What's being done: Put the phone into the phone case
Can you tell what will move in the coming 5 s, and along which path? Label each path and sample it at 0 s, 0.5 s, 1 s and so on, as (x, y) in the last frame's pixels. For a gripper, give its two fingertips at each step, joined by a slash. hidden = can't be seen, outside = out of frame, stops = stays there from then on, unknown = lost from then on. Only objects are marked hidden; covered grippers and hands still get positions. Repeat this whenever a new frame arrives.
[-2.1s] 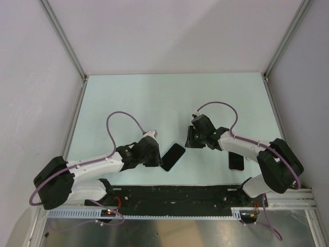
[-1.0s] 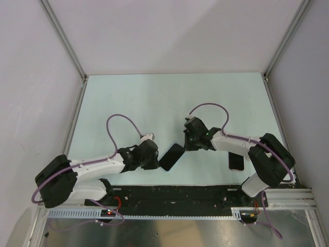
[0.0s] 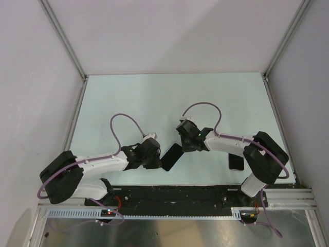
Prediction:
robot's left gripper: (158, 166)/(161, 166) (159, 165)/(163, 165) (155, 165)/(157, 164) (157, 170)/(158, 169) (162, 168)/(162, 168) (159, 156)/(159, 156) (158, 158)/(161, 158) (160, 160)/(163, 160) stops
robot's right gripper: (184, 150)/(185, 150) (182, 145)/(186, 144) (181, 143)/(185, 143) (184, 149)/(188, 148) (185, 150)/(188, 150) (186, 155)/(190, 155) (188, 156)/(190, 156) stops

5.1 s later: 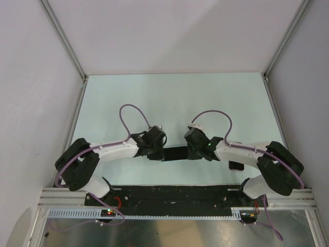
black phone with bluish rim: (175, 153) (175, 153) (176, 150) (177, 150) (177, 150) (173, 152) (172, 153) (172, 153) (172, 153) (153, 131) (149, 119)
clear bluish phone case: (175, 153) (175, 153) (176, 150) (177, 150) (177, 150) (173, 152) (172, 153) (172, 153) (172, 153) (153, 131) (149, 120)
robot's left gripper: (160, 159)/(163, 159) (160, 156)/(163, 156) (159, 144)/(163, 144) (163, 156)/(167, 156) (163, 157)/(176, 149) (161, 152)/(174, 142) (157, 151)/(173, 144) (164, 152)/(181, 151) (166, 153)/(177, 152) (142, 120)/(154, 120) (144, 117)/(155, 119)
robot's right gripper: (188, 158)/(190, 157) (187, 158)/(189, 157) (188, 150)/(192, 150) (188, 149)/(193, 149) (191, 144)/(193, 144) (188, 153)/(188, 153) (183, 158)/(184, 158) (200, 144)/(201, 144) (201, 147)/(202, 147) (202, 148)/(203, 148) (205, 146)/(206, 147)

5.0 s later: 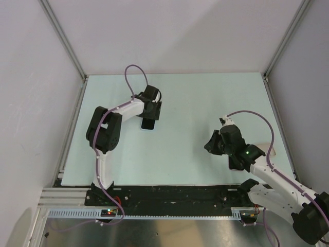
pink phone case: (260, 151) (260, 151) (260, 151) (259, 151) (259, 151) (258, 150) (252, 139) (227, 116) (184, 137) (182, 152) (182, 152)
robot's left gripper: (145, 117)/(156, 119) (142, 117)/(156, 119) (136, 105)/(153, 102) (158, 131)/(175, 132) (158, 129)/(175, 130) (158, 129)/(175, 130) (158, 129)/(175, 130) (154, 127)/(171, 127) (146, 141)/(163, 140) (146, 144)/(162, 143) (147, 146)/(163, 145)
robot's right gripper: (205, 147)/(206, 147) (204, 146)/(214, 148) (227, 145)/(236, 150) (257, 151)/(260, 161) (266, 158)/(266, 167) (266, 157)/(266, 158) (261, 144)/(261, 144) (244, 114)/(244, 114) (190, 133)/(190, 133) (194, 143)/(210, 143) (238, 145)/(251, 158)

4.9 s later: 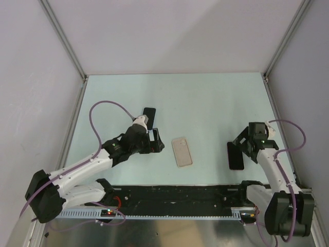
black phone with pinkish rim: (235, 156) (235, 156) (229, 153) (226, 151) (223, 150) (212, 150) (199, 143) (189, 145) (184, 148) (182, 150) (182, 151)
robot's left gripper: (147, 146)/(163, 145) (147, 147)/(163, 146) (147, 147)/(163, 146) (147, 147)/(163, 146) (147, 151)/(162, 149) (149, 154)/(162, 151) (153, 154)/(164, 152) (153, 151)/(164, 149) (150, 149)/(161, 146) stops
robot's right gripper: (237, 144)/(251, 156) (233, 146)/(244, 160) (221, 145)/(235, 155) (219, 148)/(232, 154) (216, 148)/(229, 153) (206, 148)/(218, 152) (193, 140)/(205, 142) (180, 145)/(194, 145) (176, 147)/(190, 146) (175, 149)/(189, 148) (176, 150)/(190, 150)

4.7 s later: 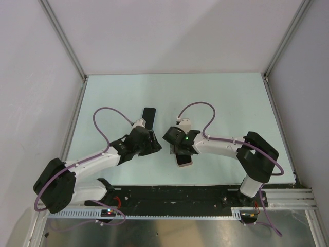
robot's left gripper: (150, 150)/(160, 147) (150, 150)/(160, 147) (150, 150)/(161, 147) (151, 150)/(161, 148) (160, 157)/(169, 156) (170, 156)/(178, 156) (171, 158)/(178, 157) (172, 158)/(179, 158) (170, 135)/(178, 134) (176, 126)/(182, 127) (175, 137)/(177, 137)
robot's right gripper: (175, 150)/(189, 149) (177, 150)/(190, 150) (175, 150)/(189, 150) (171, 148)/(188, 148) (186, 154)/(198, 155) (188, 158)/(195, 159) (187, 158)/(191, 158) (190, 158)/(191, 158) (190, 159)/(195, 159) (193, 162)/(195, 162) (190, 171)/(190, 171)

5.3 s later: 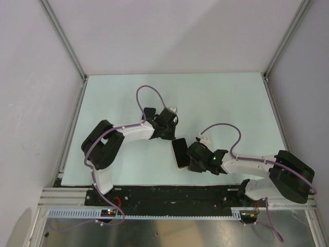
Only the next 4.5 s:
robot's left gripper: (174, 139)/(175, 139) (175, 139)/(175, 139) (171, 137)/(171, 137) (168, 127)/(168, 127) (170, 136)/(170, 136) (171, 138)/(171, 138) (170, 141)/(170, 141) (169, 140)/(171, 140) (169, 143)/(169, 143) (169, 146)/(169, 146)
robot's right gripper: (189, 167)/(189, 167) (190, 166)/(190, 166) (197, 157)/(197, 157) (203, 147)/(203, 147) (202, 153)/(202, 153) (199, 154)/(200, 154) (200, 150)/(200, 150) (200, 144)/(205, 145) (183, 135)/(188, 134) (177, 141)/(183, 140)

